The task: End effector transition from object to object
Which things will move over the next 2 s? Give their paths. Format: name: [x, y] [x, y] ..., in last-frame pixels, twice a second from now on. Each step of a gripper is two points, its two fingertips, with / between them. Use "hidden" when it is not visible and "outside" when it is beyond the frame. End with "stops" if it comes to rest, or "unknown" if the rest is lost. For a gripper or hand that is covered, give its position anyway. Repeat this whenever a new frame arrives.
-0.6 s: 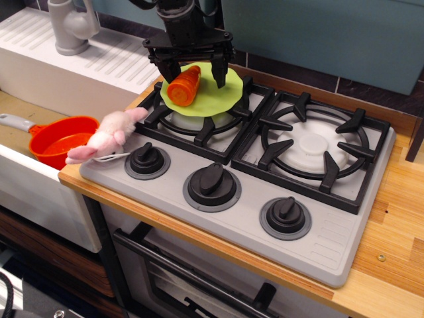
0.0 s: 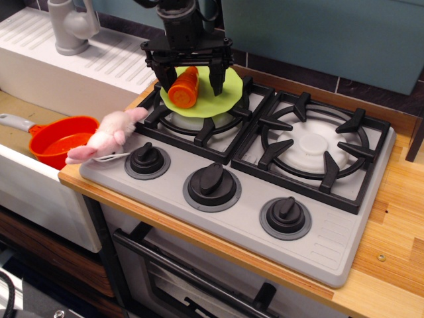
orange toy carrot: [185, 88] [175, 90] [176, 91] [178, 91] [180, 91]
black robot gripper: [170, 92]/[217, 95] [163, 59]/[212, 62] [136, 88]/[185, 91] [109, 117]/[158, 121] [82, 146]/[131, 150]

